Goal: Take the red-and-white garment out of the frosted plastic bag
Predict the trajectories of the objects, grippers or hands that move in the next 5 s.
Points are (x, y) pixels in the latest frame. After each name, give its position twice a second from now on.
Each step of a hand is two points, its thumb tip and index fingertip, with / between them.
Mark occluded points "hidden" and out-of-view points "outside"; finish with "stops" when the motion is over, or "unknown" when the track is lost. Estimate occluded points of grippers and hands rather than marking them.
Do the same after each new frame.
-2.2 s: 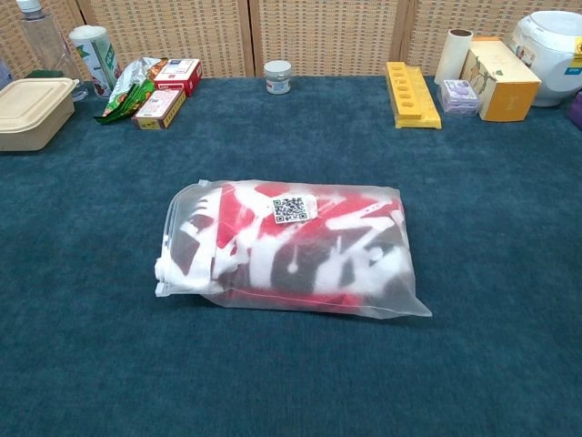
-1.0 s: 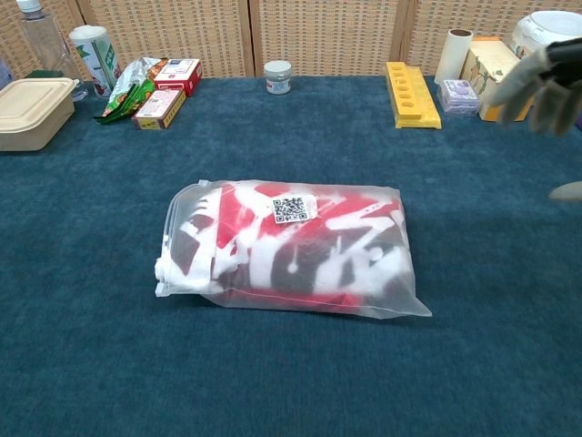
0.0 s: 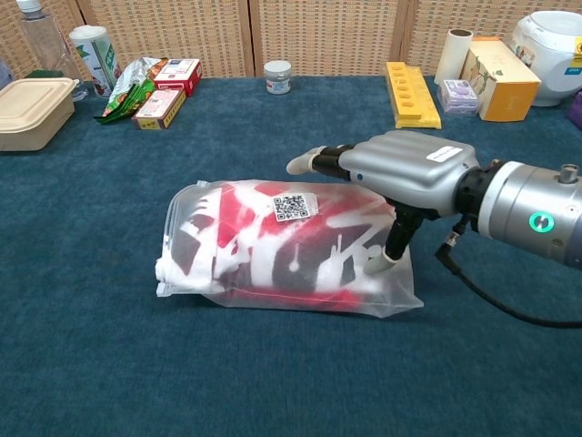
frosted plastic bag: (288, 247) (291, 235) (291, 235) (290, 235) (291, 230) (307, 199) (303, 189) (284, 178) (289, 179) (306, 176) (312, 166)
red-and-white garment: (284, 245) (282, 237) (282, 237) (282, 237) (284, 230) (300, 199) (297, 188) (277, 177) (283, 178) (299, 174) (305, 164)
left robot hand: outside outside outside outside outside outside outside (90, 126)/(133, 77) (145, 146)/(193, 102) (139, 168)/(185, 111) (117, 156)/(160, 110)
right robot hand: (366, 269)/(287, 169) (370, 219)/(293, 133) (346, 229)/(254, 152) (332, 238)/(257, 176) (319, 232)/(273, 180) (335, 209)/(300, 146) (341, 199)/(303, 131) (329, 190)/(296, 117) (334, 189)/(302, 117) (349, 182)/(316, 115) (354, 173)/(324, 108)

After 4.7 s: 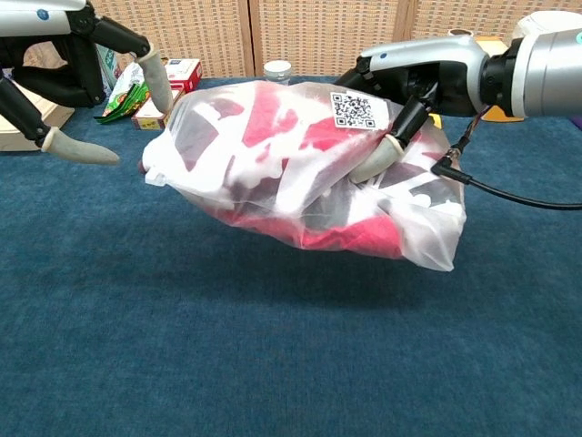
frosted plastic bag: (311, 171) (313, 163) (312, 164) (312, 165) (317, 152) (316, 130) (311, 115) (304, 120) (298, 157) (320, 195) (344, 203)
red-and-white garment: (304, 169) (306, 161) (305, 162) (306, 163) (311, 151) (313, 129) (310, 115) (303, 120) (296, 157) (316, 195) (339, 203)
left robot hand: (118, 160)/(166, 110) (115, 153)/(156, 110) (153, 155)/(185, 109) (169, 150)/(202, 105) (184, 153)/(218, 100) (193, 132)/(232, 80) (199, 121)/(237, 68) (199, 131)/(227, 78) (198, 164)/(231, 114) (223, 203)/(244, 169) (250, 207)/(263, 181)
right robot hand: (352, 178)/(321, 112) (355, 169)/(326, 105) (355, 171)/(326, 105) (357, 174)/(327, 105) (362, 160)/(334, 93) (360, 132)/(338, 70) (354, 113)/(337, 56) (343, 118)/(330, 64) (331, 158)/(317, 101) (343, 196)/(325, 140) (368, 201)/(343, 140)

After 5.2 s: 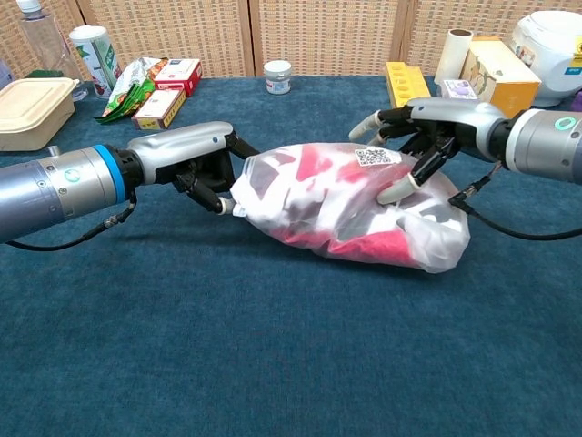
frosted plastic bag: (353, 204) (362, 196) (366, 197) (368, 196) (372, 197) (374, 198) (374, 198) (373, 202) (376, 204) (384, 208) (395, 208)
red-and-white garment: (348, 204) (355, 195) (359, 195) (361, 194) (364, 194) (366, 196) (366, 197) (366, 200) (366, 202) (356, 202) (338, 195)
left robot hand: (260, 206)/(271, 181) (269, 186)/(281, 166) (277, 177)/(291, 160) (280, 172)/(294, 157) (285, 170)/(298, 156) (286, 172)/(300, 158) (287, 175)/(301, 161) (287, 178)/(302, 165) (284, 177)/(296, 165) (255, 170)/(263, 156) (230, 158)/(235, 147)
right robot hand: (379, 199)/(351, 137) (435, 173)/(405, 102) (492, 182)/(451, 121) (513, 210)/(465, 152) (494, 239)/(444, 187) (477, 250)/(433, 215) (462, 250)/(429, 236) (457, 249)/(445, 245) (462, 249)/(452, 244) (497, 252)/(484, 250) (518, 251)/(506, 249)

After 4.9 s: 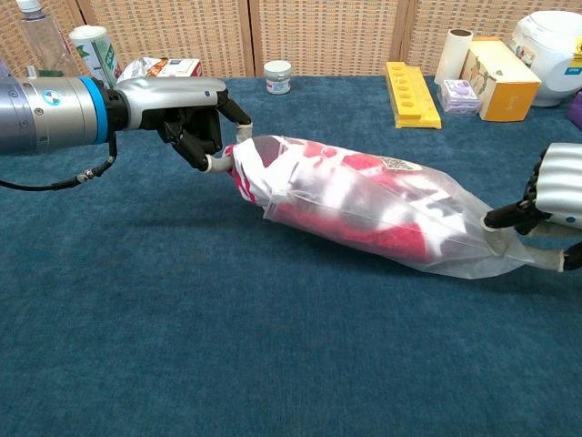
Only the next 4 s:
frosted plastic bag: (392, 208) (409, 204) (446, 194) (467, 203) (464, 194) (452, 175) (449, 189) stops
red-and-white garment: (345, 198) (311, 184) (269, 171) (255, 191) (246, 202) (245, 210) stops
left robot hand: (238, 163)/(244, 152) (198, 137)/(202, 127) (158, 111)/(162, 102) (138, 113)/(144, 103) (100, 127)/(140, 78) (65, 126)/(96, 33) (1, 124)/(25, 19) outside outside
right robot hand: (513, 254)/(500, 252) (538, 239)/(527, 238) (578, 223)/(567, 220) outside (580, 206)/(577, 197) (575, 168)/(552, 156) (574, 114)/(568, 98) outside outside

